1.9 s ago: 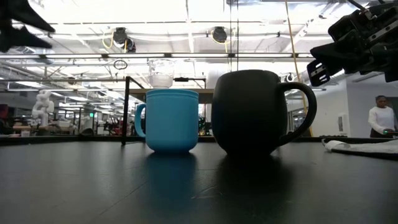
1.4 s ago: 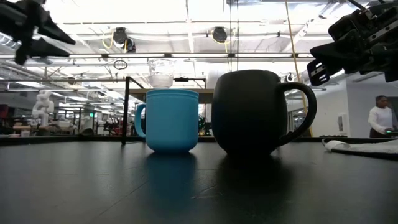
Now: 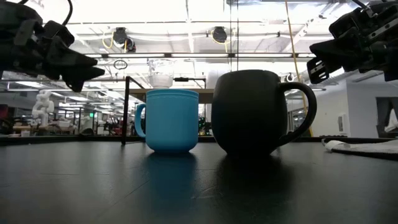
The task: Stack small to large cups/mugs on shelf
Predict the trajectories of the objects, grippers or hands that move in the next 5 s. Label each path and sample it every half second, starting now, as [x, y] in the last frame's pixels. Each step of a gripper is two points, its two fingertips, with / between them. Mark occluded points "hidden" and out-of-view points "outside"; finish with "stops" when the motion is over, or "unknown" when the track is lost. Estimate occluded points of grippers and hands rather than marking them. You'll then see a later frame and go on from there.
left gripper: [98, 62]/[105, 72] [87, 45]/[99, 55] [84, 37]/[98, 47] [89, 30]/[102, 42] [110, 27]/[121, 38] [140, 31]/[150, 42] [150, 41]/[156, 43] [157, 60]/[160, 56] [167, 75]/[171, 71] [161, 85]/[171, 85] [157, 103]/[167, 101]

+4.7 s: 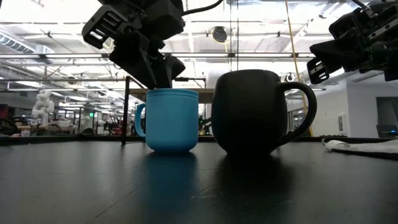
blue mug: [170, 121] [169, 120] [173, 119] [172, 108] [167, 82] [156, 57] [142, 32] [129, 13] [113, 7] [101, 15] [113, 24]
left gripper: [155, 92]/[170, 94] [157, 111]/[164, 106] [164, 108]/[170, 103] [166, 97]/[170, 92] [159, 72]/[163, 68] [148, 46]/[151, 42] [132, 20]/[136, 17] [117, 3]/[121, 1] [99, 0]/[103, 0] [88, 2]/[90, 2] [103, 4]/[102, 6]

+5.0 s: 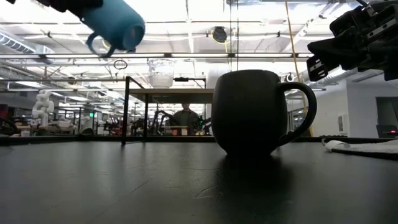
blue mug: [113, 24] [114, 30] [113, 50] [121, 40] [129, 31] [164, 22] [187, 22] [196, 32] [200, 42] [199, 52] [201, 55]
left gripper: [103, 4]/[102, 6] [102, 14]/[101, 16] [99, 35]/[99, 38] [110, 26]/[109, 29] [120, 17]/[119, 21] [159, 8]/[158, 11] [187, 10]/[185, 12] [199, 22]/[197, 23] [204, 33]/[202, 32] [202, 45]/[201, 43] [204, 47]/[203, 46]

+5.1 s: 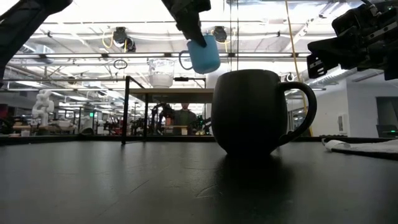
blue mug: [202, 55] [201, 70] [202, 72] [203, 71] [204, 68] [203, 66] [203, 67] [204, 69] [205, 71] [203, 73] [198, 70]
left gripper: [205, 47]/[204, 45] [206, 64]/[205, 62] [205, 66]/[205, 64] [205, 65]/[205, 63] [205, 61]/[205, 59] [203, 58]/[204, 57] [203, 59]/[203, 57] [204, 63]/[205, 61] [205, 67]/[206, 64] [202, 73]/[203, 70] [198, 70]/[199, 68]

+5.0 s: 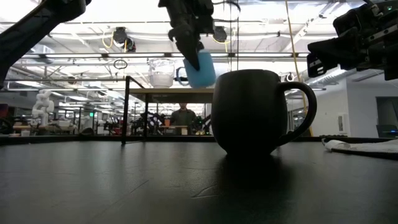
blue mug: [198, 70] [196, 55] [197, 61] [197, 66] [198, 71] [199, 71] [200, 71] [200, 71] [201, 72] [201, 72] [196, 73]
left gripper: [198, 70]/[199, 68] [194, 55]/[195, 53] [197, 56]/[198, 54] [199, 57]/[201, 55] [201, 58]/[205, 57] [206, 54]/[209, 52] [202, 53]/[204, 52] [198, 55]/[201, 54] [198, 59]/[201, 57] [199, 60]/[201, 58] [194, 62]/[196, 60]

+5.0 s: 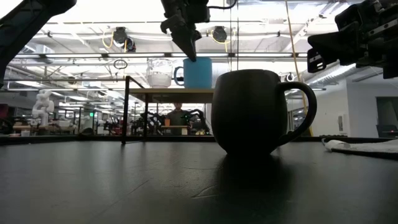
left gripper: [194, 62]/[196, 60] [194, 63]/[196, 60] [197, 57]/[199, 56] [199, 45]/[202, 44] [202, 31]/[204, 30] [208, 14]/[210, 12] outside outside outside outside outside

